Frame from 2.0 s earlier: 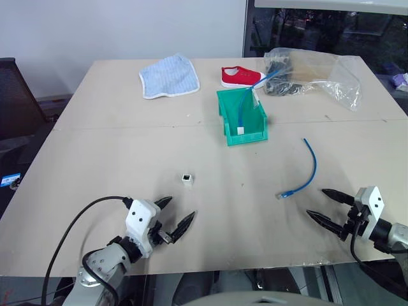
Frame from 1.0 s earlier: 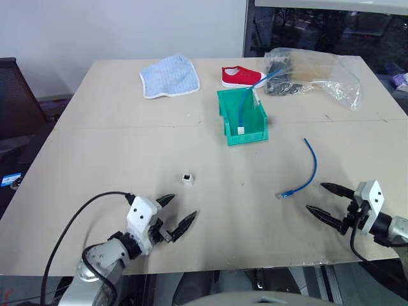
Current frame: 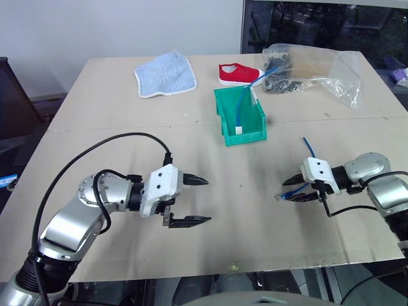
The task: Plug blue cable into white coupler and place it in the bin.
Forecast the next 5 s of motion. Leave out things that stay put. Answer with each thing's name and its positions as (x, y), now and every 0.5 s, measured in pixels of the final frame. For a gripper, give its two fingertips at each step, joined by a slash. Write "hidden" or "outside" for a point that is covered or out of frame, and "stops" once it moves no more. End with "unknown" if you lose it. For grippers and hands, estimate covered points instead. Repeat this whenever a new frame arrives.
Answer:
blue network cable: (312, 173) (305, 180) (275, 163) (273, 166) (276, 168) (273, 167) (277, 170) (298, 154) (305, 152) (303, 152) (307, 147)
left gripper: (209, 183)/(212, 218) (215, 160)/(225, 191) (229, 159)/(235, 185) (238, 161)/(241, 189) (235, 160)/(237, 187) (236, 165)/(236, 187) (238, 175)/(238, 179) (265, 167)/(266, 171) (267, 167)/(268, 170) (237, 161)/(244, 172) (177, 164)/(193, 170)
right gripper: (282, 184)/(285, 199) (273, 187)/(273, 193) (246, 168)/(246, 173) (243, 170)/(243, 175) (266, 157)/(261, 187) (298, 174)/(286, 199) (305, 179)/(290, 203) (273, 161)/(264, 179) (275, 158)/(272, 163) (272, 158)/(270, 162) (275, 154)/(272, 159)

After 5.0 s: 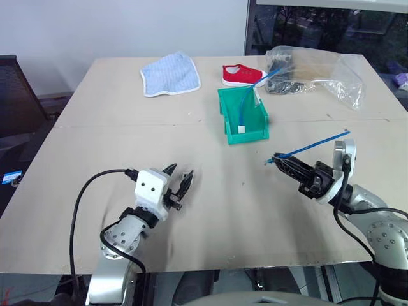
blue network cable: (307, 147) (307, 148) (308, 149) (289, 139) (276, 133) (273, 131) (271, 132) (263, 134) (260, 135) (261, 133) (259, 114)
white coupler: (187, 179) (187, 179) (187, 179) (221, 172) (240, 168) (241, 168) (241, 169) (240, 170) (238, 170) (238, 168) (237, 151)
left gripper: (177, 164)/(193, 170) (182, 173)/(198, 178) (184, 176)/(195, 178) (221, 169)/(227, 175) (243, 164)/(245, 174) (243, 164)/(245, 174) (243, 165)/(245, 175) (241, 167)/(244, 177) (239, 167)/(242, 177) (235, 163)/(240, 175) (211, 135)/(228, 156)
right gripper: (275, 154)/(272, 159) (276, 154)/(273, 159) (277, 155)/(273, 159) (257, 157)/(256, 163) (244, 160)/(244, 167) (242, 159)/(242, 166) (242, 161)/(242, 168) (240, 163)/(240, 170) (237, 163)/(239, 170) (239, 159)/(240, 166) (239, 135)/(240, 141)

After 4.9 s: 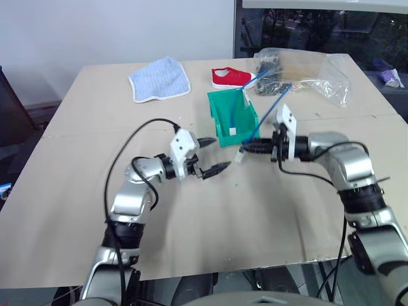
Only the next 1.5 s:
blue network cable: (264, 119) (239, 96) (235, 97) (232, 98)
white coupler: (240, 156) (225, 128) stops
left gripper: (217, 140)/(231, 162) (189, 117)/(214, 130) (182, 134)/(207, 145) (174, 151)/(200, 160)
right gripper: (242, 142)/(242, 149) (228, 105)/(229, 108) (256, 124)/(250, 134) (285, 143)/(272, 161)

